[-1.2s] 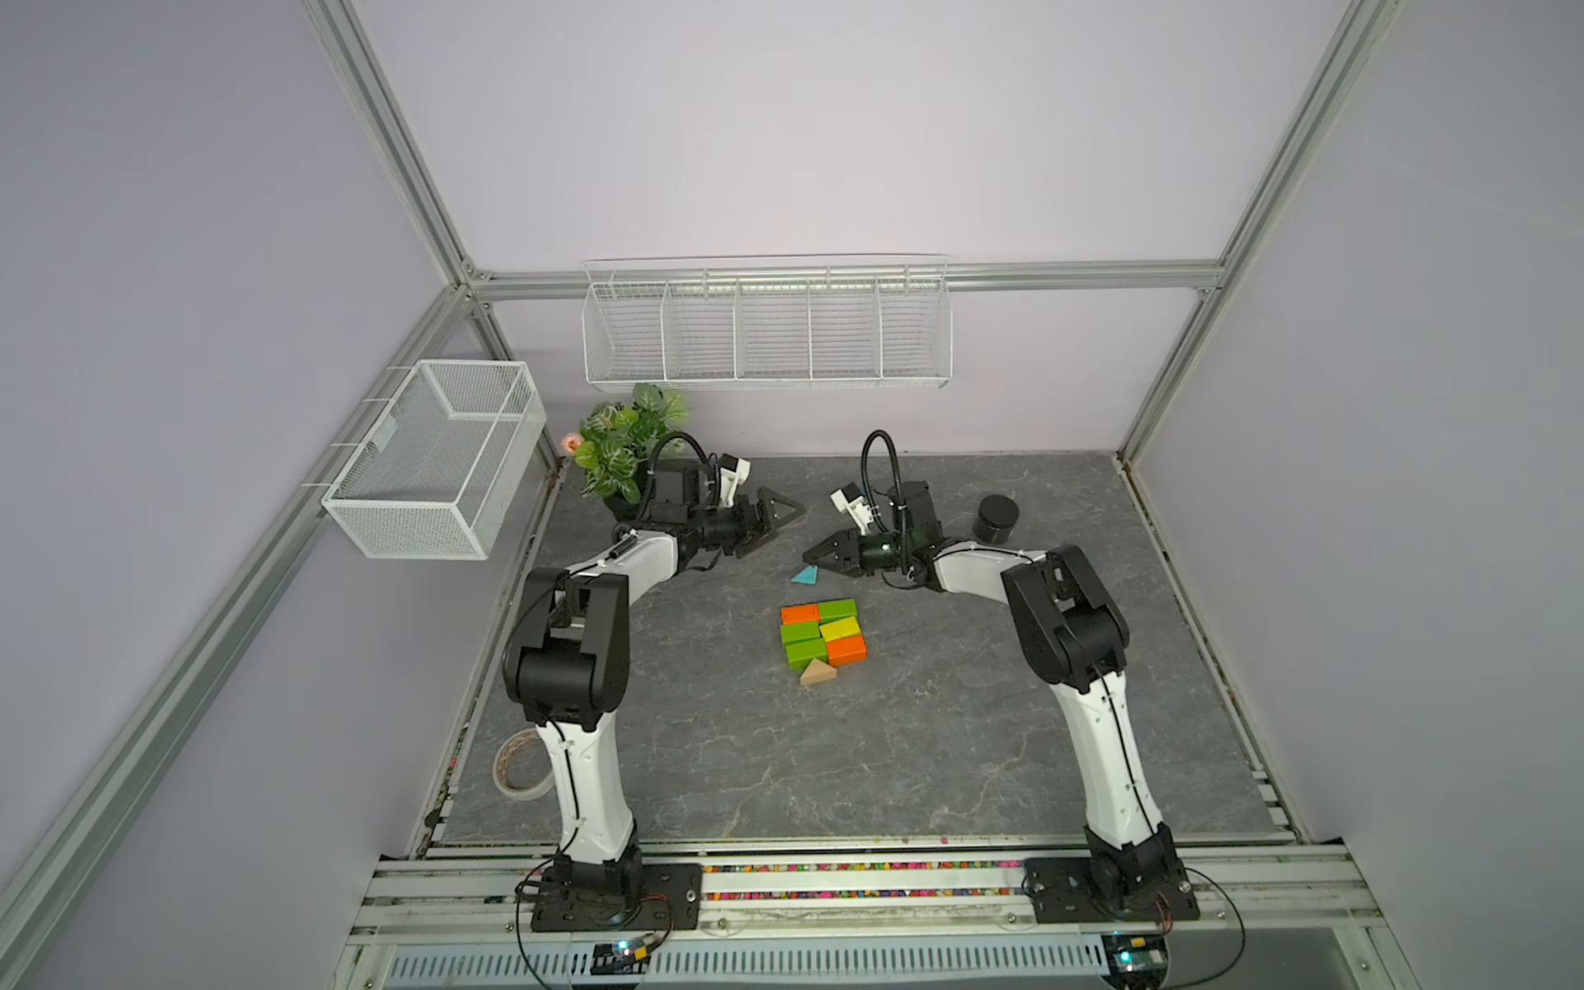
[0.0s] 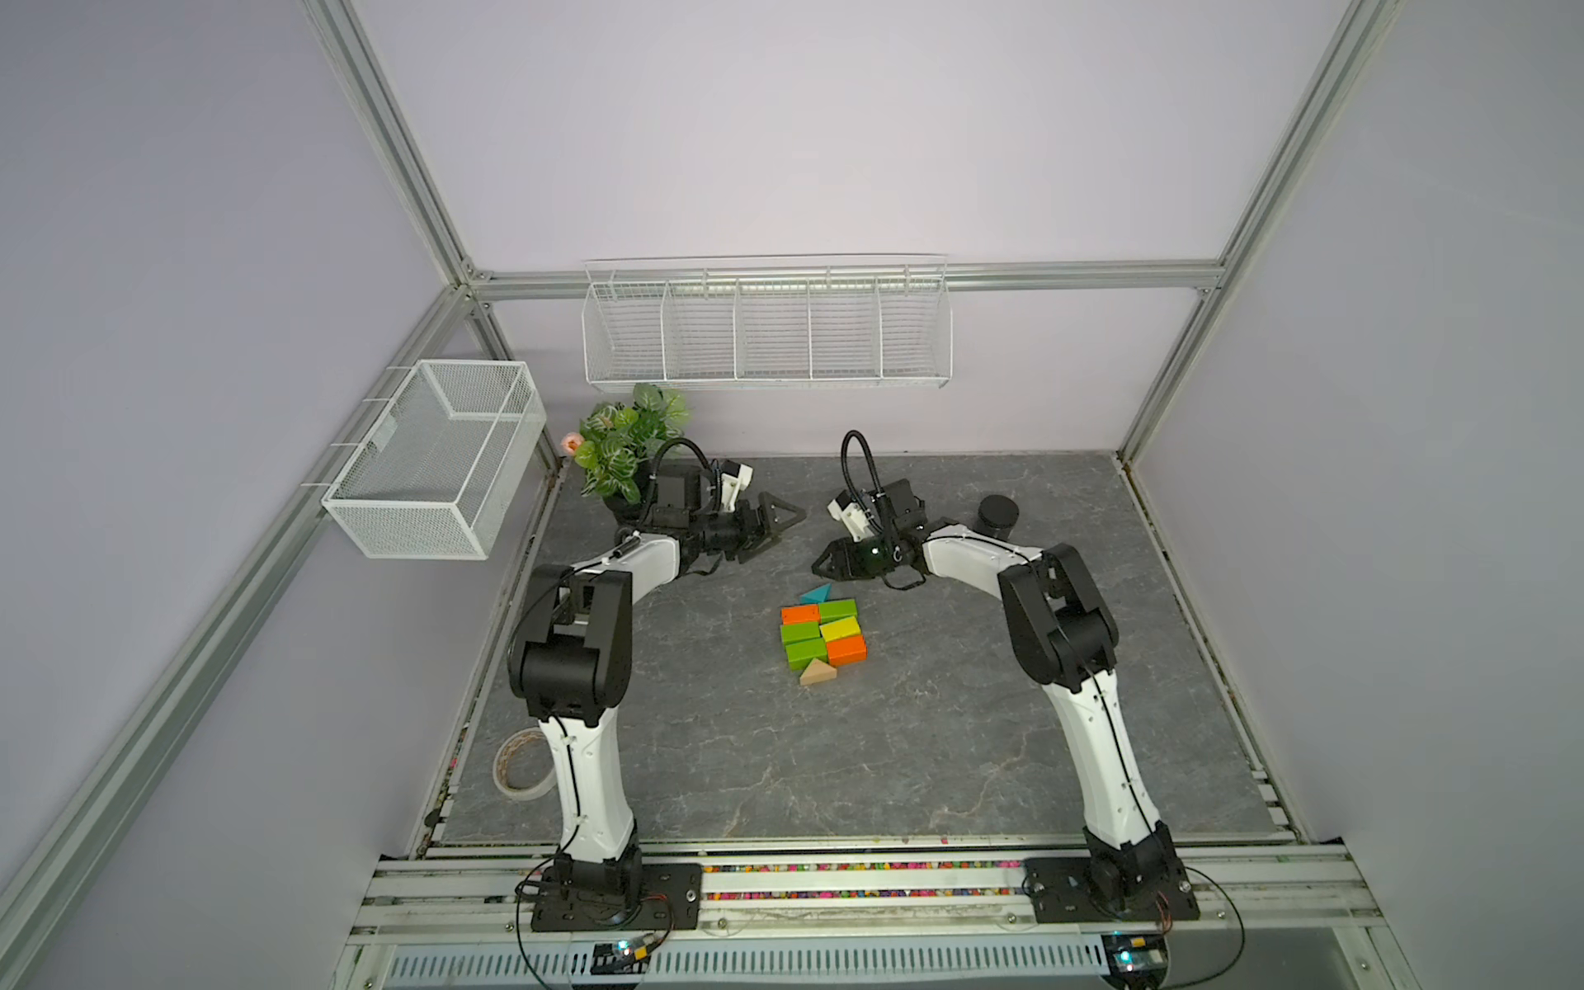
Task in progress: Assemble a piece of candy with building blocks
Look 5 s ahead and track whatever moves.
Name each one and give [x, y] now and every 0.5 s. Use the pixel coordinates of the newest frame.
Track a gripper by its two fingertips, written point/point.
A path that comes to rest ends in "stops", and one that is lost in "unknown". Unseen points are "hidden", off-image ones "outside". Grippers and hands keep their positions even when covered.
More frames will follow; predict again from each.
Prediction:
robot's left gripper: [783, 537]/[806, 516] [781, 547]/[804, 524] [774, 566]/[799, 542] [775, 568]/[797, 543] [776, 570]/[798, 545] [757, 591]/[767, 582] [750, 632]/[751, 631] [766, 646]/[767, 645] [784, 634]/[785, 633] [778, 639]/[779, 638] [776, 652]/[777, 651]
robot's right gripper: [814, 570]/[829, 570] [837, 572]/[843, 571] [829, 566]/[835, 565] [818, 577]/[824, 576] [817, 583]/[823, 581] [873, 565]/[875, 564] [884, 615]/[886, 615] [866, 622]/[868, 622] [865, 624]/[866, 623] [863, 631]/[865, 631] [869, 636]/[870, 636]

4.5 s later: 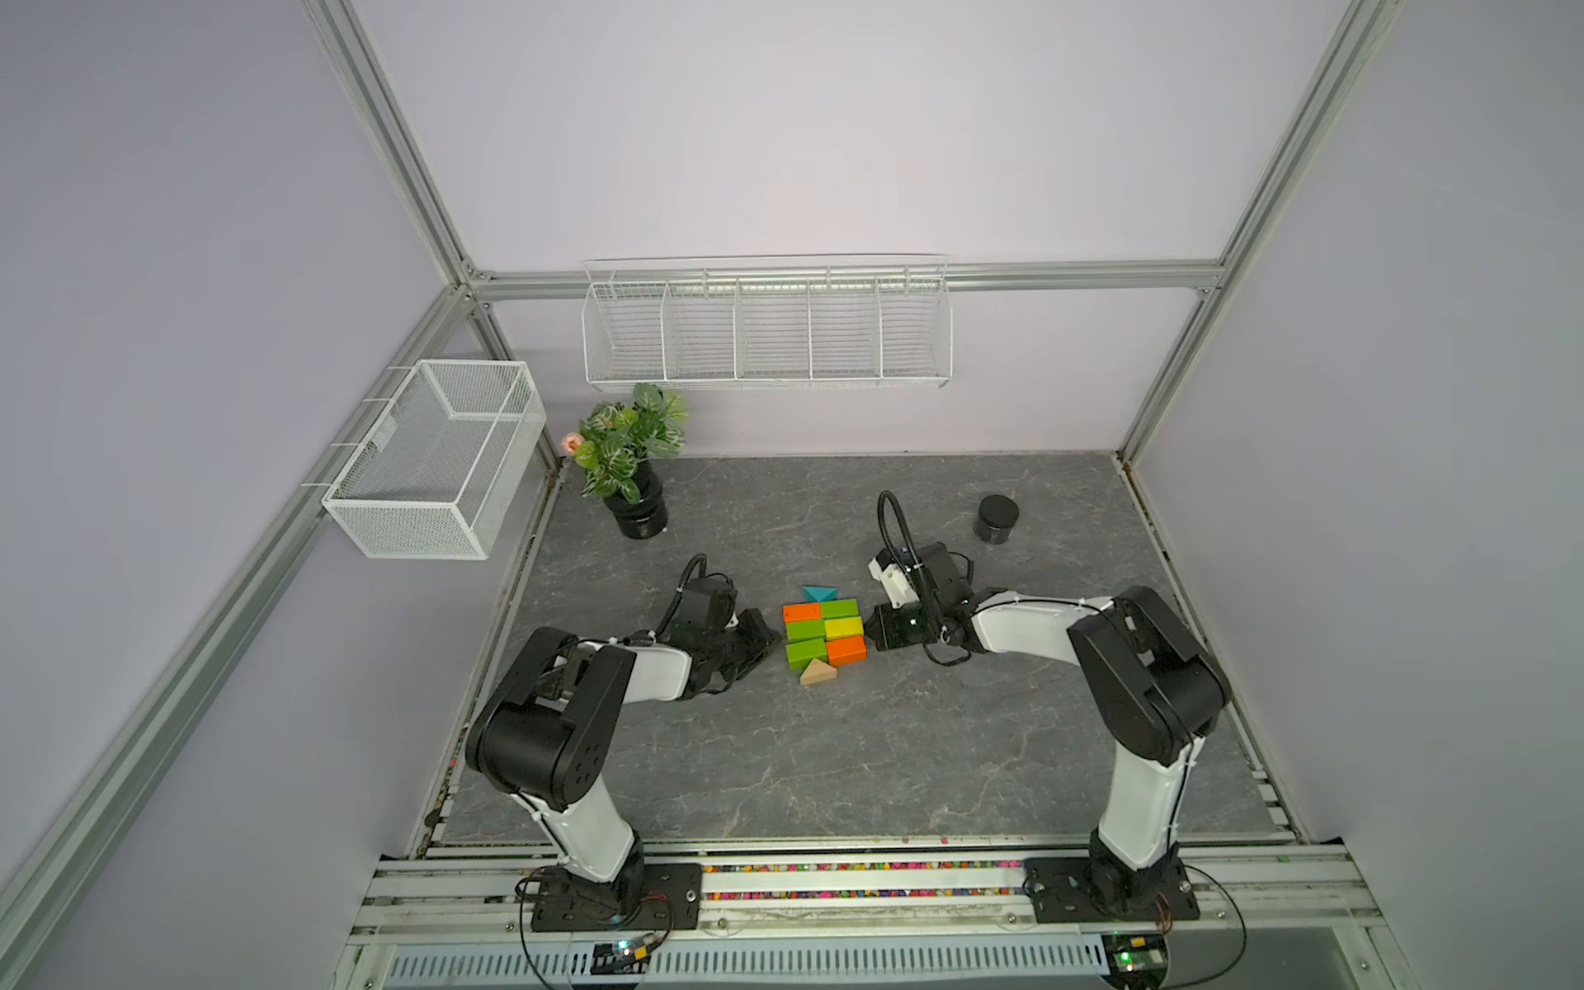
robot's left gripper: [778, 639]/[779, 638] [776, 652]/[777, 651] [775, 670]/[777, 669] [786, 663]/[787, 662] [771, 659]/[776, 656] [560, 607]/[626, 573] [582, 613]/[644, 597] [599, 587]/[659, 576] stops
robot's right gripper: [863, 631]/[865, 631] [869, 636]/[870, 636] [864, 640]/[865, 640] [865, 645]/[867, 645] [872, 645]/[884, 642] [993, 575]/[1053, 568] [1073, 611]/[1134, 621] [1067, 593]/[1125, 600] [1075, 598]/[1133, 607] [1027, 600]/[1078, 599] [1033, 588]/[1085, 590]

